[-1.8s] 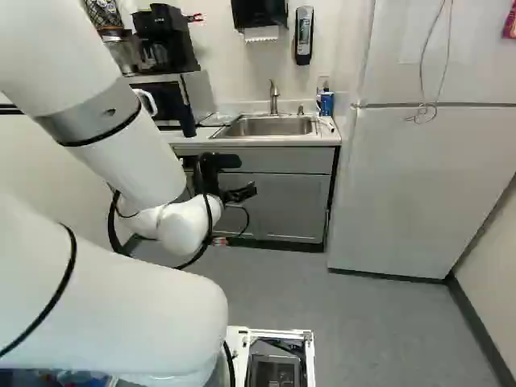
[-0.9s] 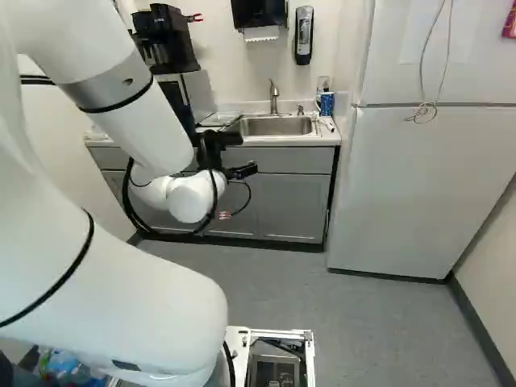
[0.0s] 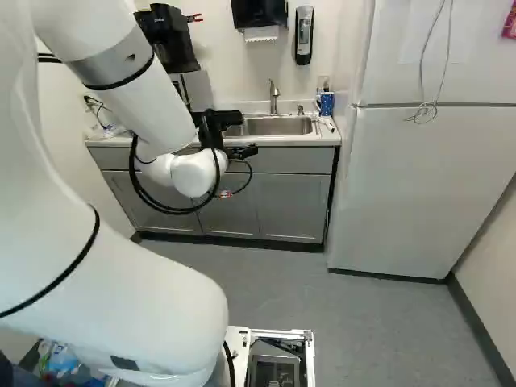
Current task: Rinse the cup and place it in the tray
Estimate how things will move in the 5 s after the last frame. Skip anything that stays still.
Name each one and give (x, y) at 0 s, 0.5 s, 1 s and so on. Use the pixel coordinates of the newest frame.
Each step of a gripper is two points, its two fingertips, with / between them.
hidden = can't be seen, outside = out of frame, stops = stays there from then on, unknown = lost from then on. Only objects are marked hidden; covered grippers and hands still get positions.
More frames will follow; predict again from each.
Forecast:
black two-finger gripper: (210, 154)/(257, 149) (210, 149)/(258, 144) (210, 144)/(258, 139) (210, 140)/(258, 135) (209, 135)/(258, 130) (208, 126)/(257, 121) (208, 115)/(257, 110) (209, 103)/(257, 98) (210, 92)/(259, 86) (212, 81)/(260, 75) (213, 74)/(261, 68)

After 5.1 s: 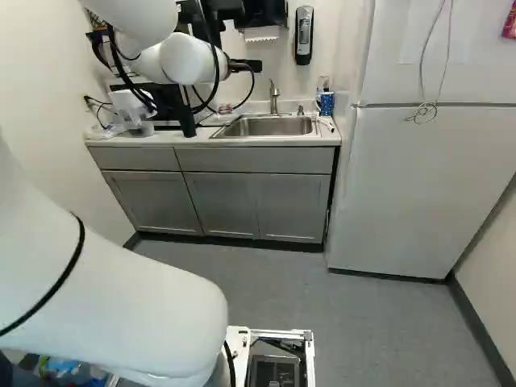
metal faucet lever: (273, 85) (272, 85) (270, 85) (264, 86) (257, 87) (248, 88) (242, 89) (242, 90) (254, 92) (269, 92) (282, 92)

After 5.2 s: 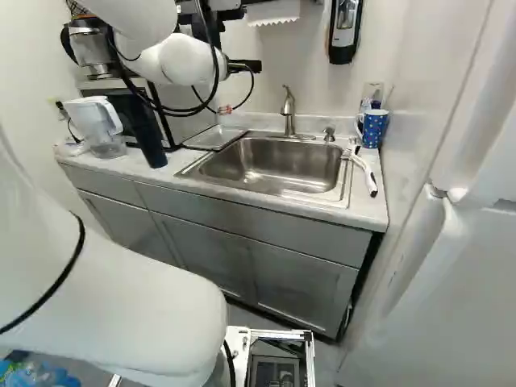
black two-finger gripper: (214, 73)/(261, 66) (214, 73)/(261, 66) (215, 77)/(262, 71) (218, 83)/(263, 78) (222, 92)/(265, 87) (224, 95)/(267, 90) (228, 94)/(269, 89) (231, 93)/(272, 88) (235, 92)/(275, 87) (240, 91)/(279, 87) (245, 93)/(284, 88)

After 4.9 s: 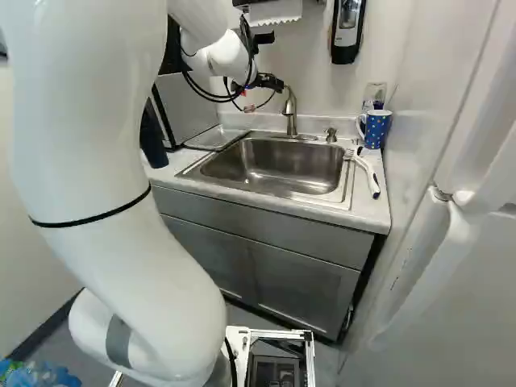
black two-finger gripper: (244, 93)/(283, 88) (248, 94)/(287, 89) (252, 92)/(290, 87) (253, 88)/(292, 83) (254, 82)/(292, 77) (254, 80)/(293, 75) (251, 80)/(290, 75) (247, 81)/(285, 76) (242, 81)/(281, 77) (232, 83)/(272, 78) (228, 93)/(268, 88)

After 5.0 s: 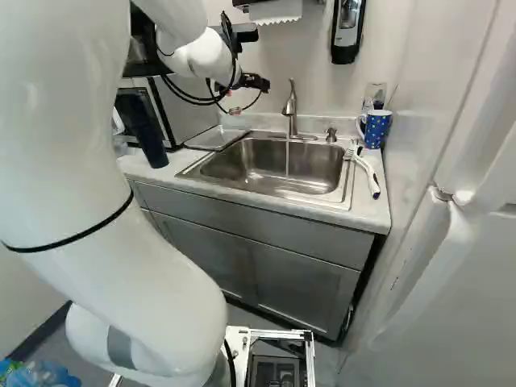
black two-finger gripper: (228, 93)/(268, 88) (226, 102)/(267, 99) (226, 112)/(267, 111) (230, 123)/(271, 122) (237, 129)/(278, 130) (242, 132)/(282, 134) (244, 133)/(285, 135) (244, 133)/(286, 135) (230, 132)/(273, 135) (215, 133)/(259, 135) (199, 134)/(244, 136)

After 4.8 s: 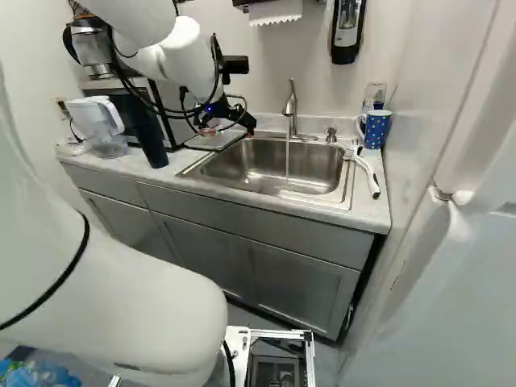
black two-finger gripper: (205, 133)/(250, 135) (189, 135)/(236, 137) (174, 136)/(221, 138) (159, 138)/(207, 139) (144, 140)/(193, 139) (130, 142)/(179, 139) (126, 144)/(176, 141) (125, 146)/(174, 142) stops

